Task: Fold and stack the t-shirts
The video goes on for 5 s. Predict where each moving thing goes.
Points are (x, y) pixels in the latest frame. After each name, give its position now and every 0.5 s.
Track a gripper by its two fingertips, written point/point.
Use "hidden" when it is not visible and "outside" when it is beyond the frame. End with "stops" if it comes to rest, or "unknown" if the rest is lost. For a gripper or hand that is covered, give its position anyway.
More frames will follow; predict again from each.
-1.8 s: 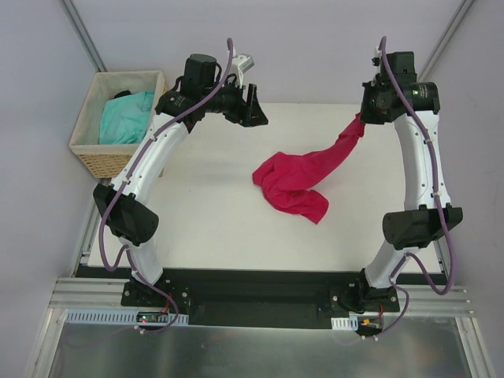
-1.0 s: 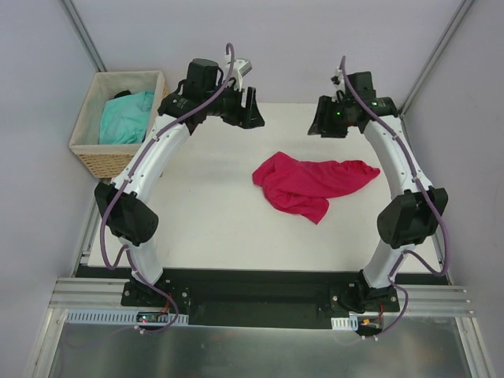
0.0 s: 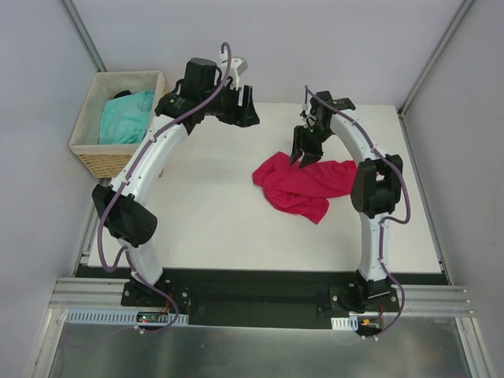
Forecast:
red t-shirt: (307, 183) (307, 183) (307, 183) (306, 181) (311, 178) (328, 184) (328, 184) (328, 184) (328, 184) (310, 180) (256, 172)
robot's left gripper: (244, 115)/(259, 120) (245, 115)/(260, 120) (244, 113)/(259, 119) (245, 113)/(260, 119) (250, 106)/(264, 112) (250, 105)/(266, 111) (248, 172)/(262, 172) (255, 177)/(268, 177) (261, 177)/(271, 177) (260, 175)/(261, 175) (194, 144)/(195, 144)
robot's right gripper: (291, 165)/(299, 167) (291, 168)/(302, 171) (295, 174)/(297, 175) (306, 157)/(306, 157) (359, 157)/(359, 157) (362, 169)/(387, 175) (328, 157)/(347, 165) (327, 157)/(344, 164) (327, 158)/(344, 164) (328, 158)/(344, 164) (325, 151)/(342, 157)

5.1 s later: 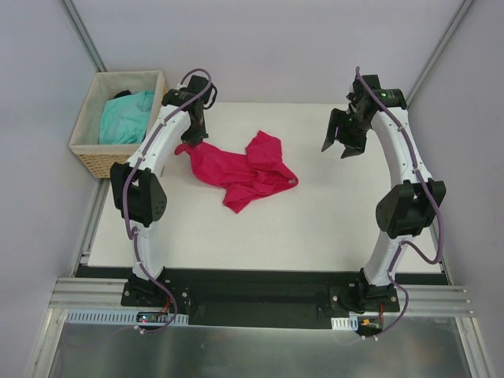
red t-shirt: (242, 170) (238, 170) (234, 170) (233, 170) (233, 170) (234, 170) (270, 164) (279, 163) stops
robot's left gripper: (193, 145)/(194, 145) (201, 136)/(219, 135) (218, 151)/(234, 151) (222, 148)/(237, 147) (217, 142)/(232, 141) (219, 141)/(233, 140) (220, 139)/(234, 138) (219, 139)/(235, 138) (219, 147)/(233, 146) stops
robot's right gripper: (324, 151)/(341, 156) (312, 151)/(329, 157) (279, 164)/(292, 165) (268, 161)/(279, 161) (266, 169)/(275, 168) (281, 160)/(281, 160) (337, 149)/(337, 149) (320, 158)/(339, 160) (302, 168)/(313, 170) (300, 174)/(311, 175) (303, 179)/(312, 180)

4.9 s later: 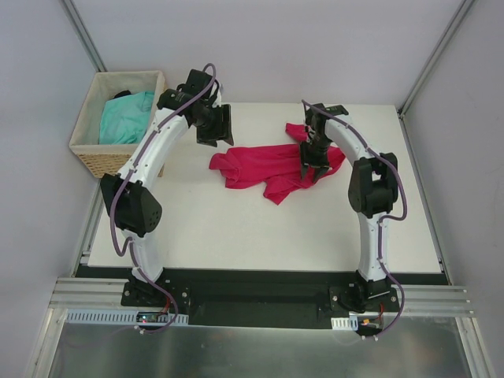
red t-shirt: (280, 164) (280, 164) (280, 164) (280, 164) (280, 164) (281, 166) (286, 174) (298, 183) stops
robot's left gripper: (218, 144)/(233, 143) (218, 139)/(233, 138) (221, 133)/(235, 132) (221, 132)/(236, 131) (222, 130)/(236, 129) (222, 126)/(237, 125) (222, 126)/(236, 125) (219, 125)/(237, 124) (224, 185)/(239, 184) (228, 178)/(243, 178) (224, 177)/(239, 177)
robot's right gripper: (303, 180)/(313, 181) (305, 177)/(313, 177) (307, 184)/(312, 184) (303, 183)/(309, 184) (304, 182)/(309, 182) (306, 185)/(306, 185) (343, 204)/(343, 204) (353, 206)/(362, 206) (328, 173)/(339, 175) (317, 205)/(317, 205) (321, 213)/(321, 213)

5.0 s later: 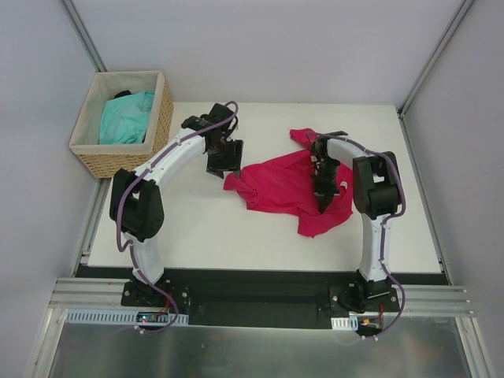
red t-shirt: (299, 184) (299, 184) (294, 185) (289, 186) (271, 187) (268, 187) stops
robot's left gripper: (224, 177)/(239, 177) (226, 187)/(239, 187) (229, 187)/(238, 188) (223, 178)/(223, 178) (182, 182)/(183, 182) (177, 164)/(190, 164) (204, 128)/(220, 126) (216, 139)/(231, 138) (216, 136)/(231, 135) (216, 137)/(231, 136) (216, 144)/(231, 143)
robot's right gripper: (321, 213)/(321, 213) (318, 197)/(318, 197) (319, 198)/(319, 198) (319, 198)/(319, 198) (318, 193)/(318, 193) (320, 193)/(320, 193) (316, 223)/(327, 223) (301, 227)/(311, 226) (303, 224)/(303, 224) (323, 204)/(323, 204) (331, 204)/(331, 204)

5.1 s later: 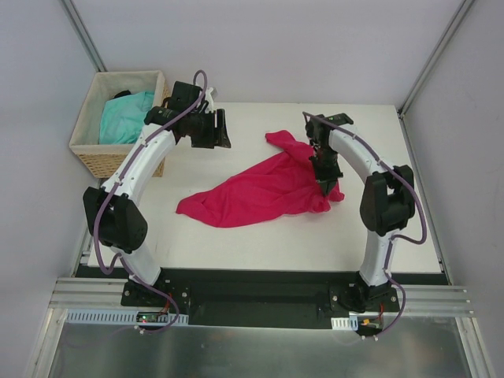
red t-shirt: (268, 187) (266, 188) (266, 189) (269, 193) (272, 196) (272, 196) (272, 196) (272, 196) (285, 198) (302, 200) (302, 200)
robot's left gripper: (215, 146)/(230, 145) (215, 146)/(230, 146) (212, 146)/(227, 145) (212, 140)/(227, 140) (212, 137)/(228, 137) (213, 133)/(229, 133) (215, 124)/(230, 126) (215, 120)/(230, 122) (219, 110)/(234, 112) (218, 124)/(234, 125) (204, 198)/(220, 197)
robot's right gripper: (326, 196)/(326, 196) (316, 217)/(316, 217) (314, 205)/(314, 205) (328, 228)/(331, 228) (330, 219)/(341, 217) (326, 223)/(337, 221) (335, 219)/(348, 219) (331, 213)/(331, 213) (358, 212)/(358, 212) (366, 203)/(375, 204) (351, 187)/(366, 192)

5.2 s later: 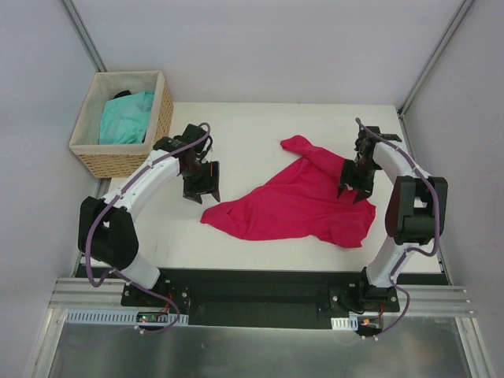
red t-shirt: (302, 200) (302, 200) (302, 200) (300, 193) (297, 186) (295, 180) (295, 180) (290, 177) (282, 172) (276, 168) (276, 168)
robot's left gripper: (203, 201)/(219, 200) (209, 199)/(224, 198) (214, 158)/(230, 157) (210, 150)/(227, 149) (215, 171)/(231, 171) (233, 199)/(246, 202) (248, 199)/(249, 199) (241, 206)/(241, 206) (233, 173)/(234, 173) (214, 167)/(228, 168) (227, 149)/(243, 151)
robot's right gripper: (339, 197)/(353, 202) (332, 196)/(333, 197) (324, 200)/(324, 200) (319, 171)/(319, 171) (322, 161)/(328, 163) (348, 203)/(357, 206) (339, 199)/(347, 202) (340, 196)/(348, 199) (343, 189)/(351, 192) (343, 199)/(352, 202) (326, 216)/(334, 218)

